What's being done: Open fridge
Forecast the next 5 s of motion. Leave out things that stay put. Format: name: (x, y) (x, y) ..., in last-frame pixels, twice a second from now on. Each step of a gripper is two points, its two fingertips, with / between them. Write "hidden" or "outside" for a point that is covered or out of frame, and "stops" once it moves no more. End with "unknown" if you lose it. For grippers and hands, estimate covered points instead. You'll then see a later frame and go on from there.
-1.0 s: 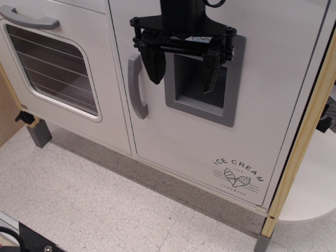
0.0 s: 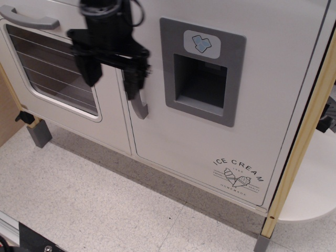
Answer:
white toy fridge door: (213, 80) (213, 80) (213, 80) (213, 80) (213, 80) (205, 87) (201, 90) (203, 88) stops
black robot gripper: (91, 86)/(131, 100) (92, 78)/(128, 91) (106, 69)/(140, 81) (115, 77)/(141, 89) (125, 84)/(136, 88) (114, 102)/(126, 106) (80, 102)/(91, 105) (37, 88)/(64, 89) (16, 55)/(57, 46) (31, 32)/(71, 20) (64, 35)/(106, 23)

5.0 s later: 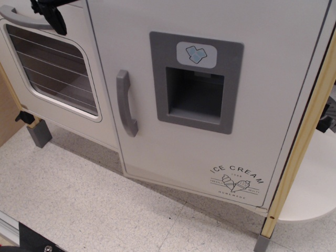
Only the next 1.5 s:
white toy fridge door: (204, 88) (196, 95) (189, 105) (191, 126)
black robot gripper: (64, 35)/(106, 23) (39, 44)/(86, 31) (16, 62)/(67, 49) (41, 86)/(89, 73)

